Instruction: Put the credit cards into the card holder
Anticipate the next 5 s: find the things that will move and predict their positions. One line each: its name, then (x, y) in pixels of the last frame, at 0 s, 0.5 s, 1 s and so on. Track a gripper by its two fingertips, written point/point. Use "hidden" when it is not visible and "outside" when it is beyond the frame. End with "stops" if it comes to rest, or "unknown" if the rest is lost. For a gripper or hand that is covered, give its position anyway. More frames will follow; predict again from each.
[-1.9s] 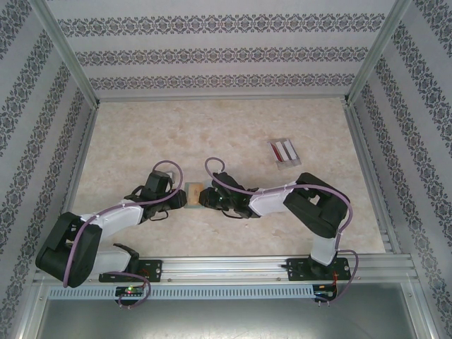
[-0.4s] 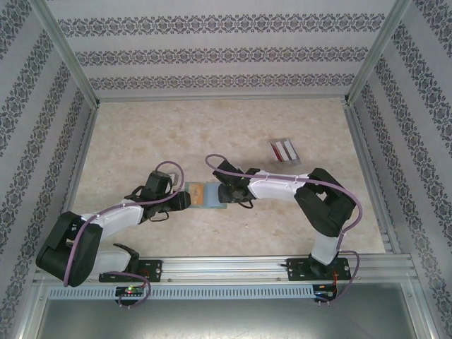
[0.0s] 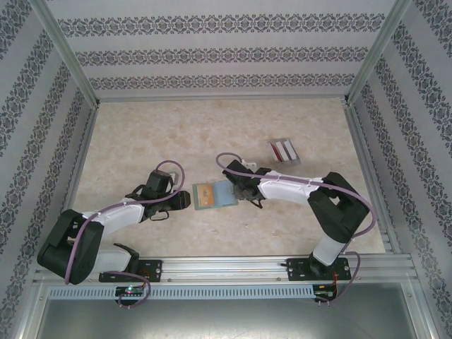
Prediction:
green card holder: (215, 194) (215, 194) (215, 194) (214, 194) (211, 193) (211, 193) (207, 197) (204, 200) stops
robot's left gripper: (179, 200)/(189, 199) (180, 200)/(189, 199) (185, 198)/(194, 197) (187, 197)/(197, 196) (190, 196)/(197, 194) (193, 194)/(193, 194) (193, 192)/(193, 192) (187, 194)/(187, 194) (186, 195)/(186, 195) (187, 196)/(189, 195) (191, 196)/(198, 194)
robot's right gripper: (243, 190)/(252, 190) (242, 187)/(253, 187) (234, 177)/(242, 185) (231, 182)/(234, 190) (226, 184)/(228, 189) (225, 187)/(225, 188) (227, 187)/(227, 188) (220, 186)/(227, 186) (217, 206)/(220, 197) (211, 198)/(212, 197) (213, 194)/(217, 190)

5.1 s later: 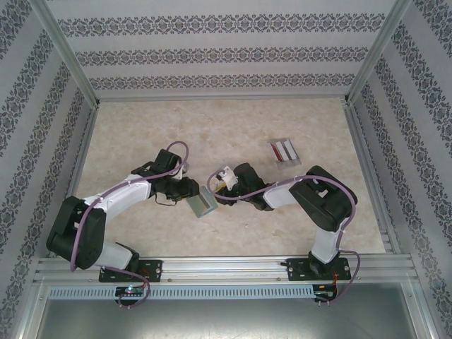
robot's left gripper: (192, 195)/(199, 193) (195, 198)/(203, 196) (184, 199)/(192, 196) (183, 208)/(191, 205) (183, 207)/(191, 205) (185, 206)/(189, 205) stops
robot's right gripper: (215, 193)/(219, 189) (220, 183)/(227, 182) (202, 192)/(212, 192) (210, 194)/(217, 194) (204, 194)/(213, 194) (198, 195)/(208, 195) (203, 193)/(211, 192) (199, 196)/(210, 195) (209, 193)/(214, 192) (205, 189)/(215, 187) (202, 192)/(214, 190)

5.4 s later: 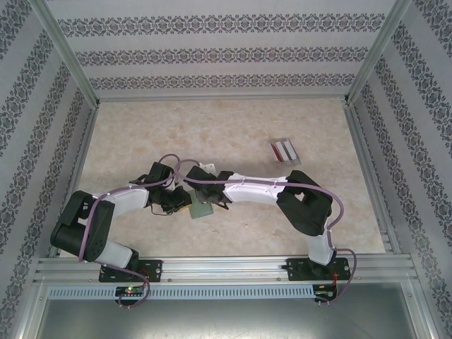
robot's right gripper: (206, 192)/(212, 191) (206, 191)/(210, 190) (202, 190)/(211, 188) (205, 194)/(212, 192) (207, 194)/(213, 192) (207, 194)/(214, 192) (208, 192)/(214, 191) (209, 191)/(209, 191) (202, 196)/(202, 195) (200, 197)/(201, 197) (199, 198)/(200, 198)

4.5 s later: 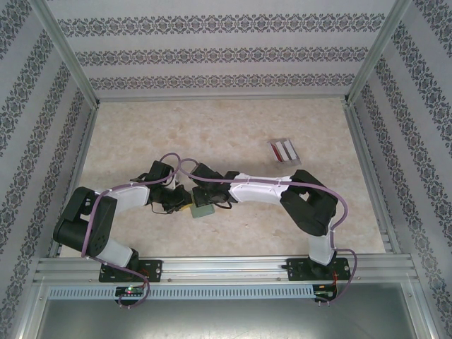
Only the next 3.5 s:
robot's left gripper: (191, 205)/(193, 204) (191, 205)/(193, 204) (192, 205)/(194, 204) (189, 203)/(192, 201) (163, 172)/(175, 169) (146, 176)/(170, 175) (137, 173)/(163, 179) (142, 165)/(165, 170)
robot's right gripper: (200, 197)/(201, 197) (199, 198)/(200, 198) (201, 200)/(201, 200) (202, 204)/(208, 200) (243, 169)/(267, 161) (284, 179)/(311, 176) (300, 177)/(325, 178) (295, 161)/(320, 162)

